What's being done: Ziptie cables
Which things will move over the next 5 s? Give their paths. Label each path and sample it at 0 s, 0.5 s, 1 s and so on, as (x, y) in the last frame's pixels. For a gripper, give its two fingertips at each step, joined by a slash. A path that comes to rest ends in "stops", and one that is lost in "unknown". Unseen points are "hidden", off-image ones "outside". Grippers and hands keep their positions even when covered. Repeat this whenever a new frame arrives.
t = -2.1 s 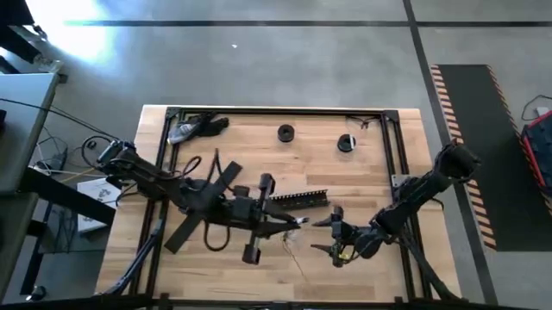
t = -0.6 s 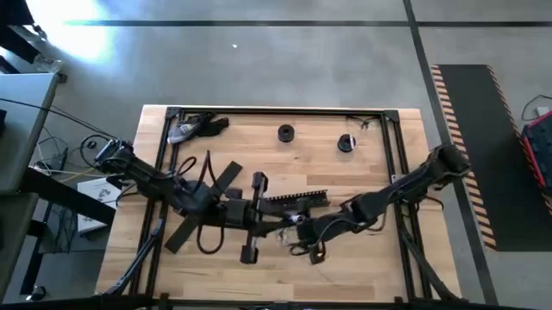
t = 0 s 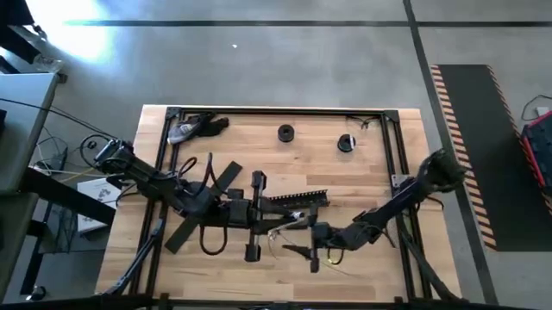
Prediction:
bundle of coloured wires: (281, 232) (284, 227) (285, 223) (290, 217) (296, 210) (299, 206) (302, 203) (305, 199) (306, 198) (305, 201) (304, 203)
black zip tie: (316, 258) (304, 252) (299, 254) (309, 250) (324, 235) (329, 230) (333, 224) (337, 215) (345, 214) (328, 216) (309, 221)
left gripper: (295, 214)/(295, 218) (296, 211)/(296, 215) (289, 213)/(290, 217) (280, 213)/(281, 217) (275, 208)/(277, 211) (275, 204)/(276, 208) stops
right gripper: (285, 225)/(281, 246) (282, 218)/(272, 234) (283, 211)/(273, 223) (286, 205)/(280, 212) (291, 201)/(288, 206) (299, 198)/(298, 203) (308, 196)/(307, 200) (320, 191)/(319, 195) (331, 188)/(330, 192) (336, 190)/(334, 199) (323, 197)/(321, 212)

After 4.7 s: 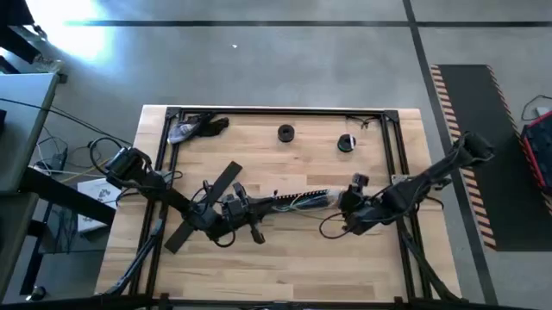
bundle of coloured wires: (304, 202) (304, 203) (301, 204) (300, 205) (298, 202) (298, 203) (295, 205) (293, 206) (292, 206) (297, 204) (312, 203)
black zip tie: (314, 217) (306, 224) (298, 225) (292, 223) (288, 220) (289, 222) (287, 221) (286, 220) (285, 217) (291, 214) (301, 210)
left gripper: (274, 200)/(276, 203) (274, 200)/(276, 203) (275, 200)/(277, 203) (278, 201)/(279, 204) (282, 203)/(283, 207) (283, 205)/(284, 208) (282, 207)/(282, 210) (280, 208)/(281, 212) (279, 209)/(280, 212) (283, 206)/(284, 209) (298, 203)/(299, 207)
right gripper: (337, 193)/(335, 205) (314, 199)/(311, 217) (291, 199)/(290, 216) (284, 195)/(279, 212) (279, 189)/(277, 210) (278, 199)/(278, 204) (274, 196)/(272, 207) (271, 194)/(266, 210) (275, 195)/(271, 209) (302, 198)/(300, 202) (335, 194)/(334, 198)

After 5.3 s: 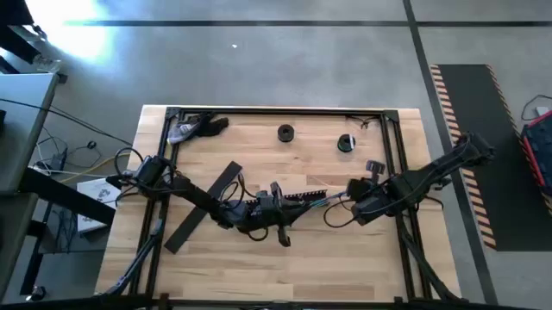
bundle of coloured wires: (321, 201) (318, 206) (315, 210) (313, 209) (311, 202) (307, 198) (308, 198) (306, 198) (300, 199) stops
black zip tie: (307, 208) (306, 211) (304, 214) (304, 214) (302, 210) (301, 211) (304, 219) (299, 229) (286, 239) (286, 239) (294, 238)
left gripper: (310, 203)/(310, 207) (306, 207)/(307, 211) (303, 211)/(304, 215) (300, 208)/(302, 212) (295, 193)/(299, 201) (287, 182)/(293, 195) (281, 183)/(286, 190) (273, 186)/(279, 193) (267, 189)/(276, 203) (269, 190)/(275, 203) (271, 194)/(274, 200)
right gripper: (346, 192)/(345, 196) (344, 196)/(343, 201) (341, 201)/(340, 205) (339, 202)/(339, 206) (339, 199)/(338, 203) (341, 199)/(340, 203) (345, 200)/(344, 204) (346, 199)/(343, 205) (341, 198)/(334, 205) (330, 201)/(323, 210) (331, 196)/(325, 205)

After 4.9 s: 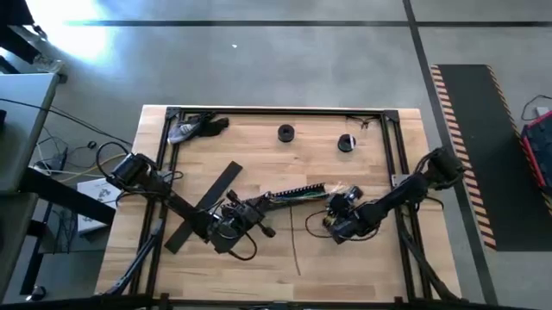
bundle of coloured wires: (297, 198) (301, 198) (306, 197) (308, 197) (304, 197) (301, 197) (298, 197) (298, 197) (302, 196) (306, 195) (310, 196)
black zip tie: (293, 238) (298, 239) (303, 240) (307, 239) (309, 237) (310, 235) (310, 234) (309, 233) (310, 232) (311, 232) (315, 230)
left gripper: (268, 194)/(272, 200) (280, 193)/(283, 199) (291, 192)/(294, 199) (295, 193)/(298, 200) (287, 198)/(289, 203) (278, 202)/(280, 206) (272, 206)/(273, 209) (273, 206)/(274, 210) (282, 204)/(283, 208) (291, 202)/(292, 206) (293, 206)/(295, 210)
right gripper: (333, 196)/(327, 205) (324, 196)/(318, 203) (314, 195)/(310, 201) (311, 193)/(307, 199) (316, 191)/(313, 195) (322, 188)/(320, 192) (327, 186)/(324, 190) (326, 186)/(323, 190) (319, 186)/(316, 190) (312, 186)/(309, 190) (320, 183)/(317, 187)

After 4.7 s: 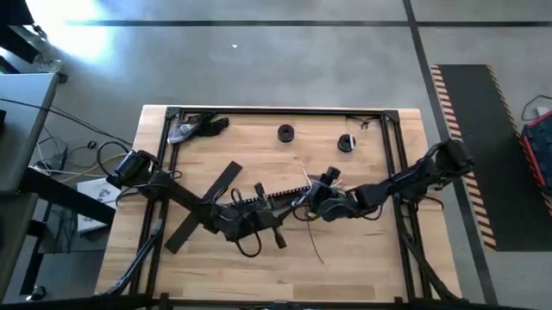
bundle of coloured wires: (308, 195) (312, 197) (315, 200) (307, 200) (301, 199) (298, 199) (296, 200) (285, 202) (274, 202) (270, 203) (267, 204)
black zip tie: (311, 232) (317, 230) (321, 230) (318, 236) (315, 235) (309, 236) (303, 238) (291, 242) (276, 244) (269, 228) (262, 218)
left gripper: (294, 201)/(296, 206) (292, 209)/(294, 213) (290, 216)/(292, 219) (281, 214)/(282, 217) (274, 208)/(276, 212) (270, 208)/(272, 211) (267, 208)/(268, 211) (255, 207)/(257, 210) (242, 203)/(244, 207) (233, 203)/(237, 207) (224, 203)/(232, 210)
right gripper: (309, 186)/(306, 190) (327, 180)/(324, 185) (341, 177)/(338, 181) (334, 181)/(331, 186) (328, 183)/(325, 188) (333, 182)/(330, 190) (339, 181)/(336, 191) (343, 184)/(338, 196) (341, 186)/(336, 199) stops

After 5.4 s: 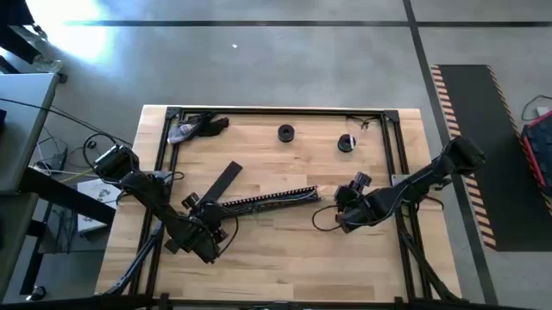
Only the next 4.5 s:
black slotted cable duct: (267, 202) (267, 202) (269, 204) (281, 213) (292, 222) (299, 228) stops
bundle of coloured wires: (265, 204) (265, 204) (267, 206) (278, 213) (289, 221) (296, 226) stops
black zip tie: (255, 213) (255, 213) (258, 214) (269, 221) (280, 228) (286, 234) (285, 238) stops
flat black duct cover: (204, 208) (204, 208) (204, 208) (204, 208) (204, 208) (208, 206) (218, 201) (236, 201) (245, 202) (245, 202)
left gripper: (216, 203)/(229, 212) (211, 211)/(226, 222) (208, 217)/(225, 230) (212, 214)/(229, 226) (215, 210)/(232, 223) (221, 201)/(237, 212) (231, 183)/(241, 192) (253, 179)/(260, 188) (242, 195)/(249, 207) (224, 206)/(231, 218)
right gripper: (340, 187)/(335, 200) (314, 192)/(313, 207) (296, 195)/(297, 211) (308, 206)/(309, 221) (320, 217)/(321, 232) (329, 224)/(329, 238) (331, 225)/(330, 239) (330, 223)/(329, 238) (308, 196)/(309, 212) (285, 177)/(290, 189)

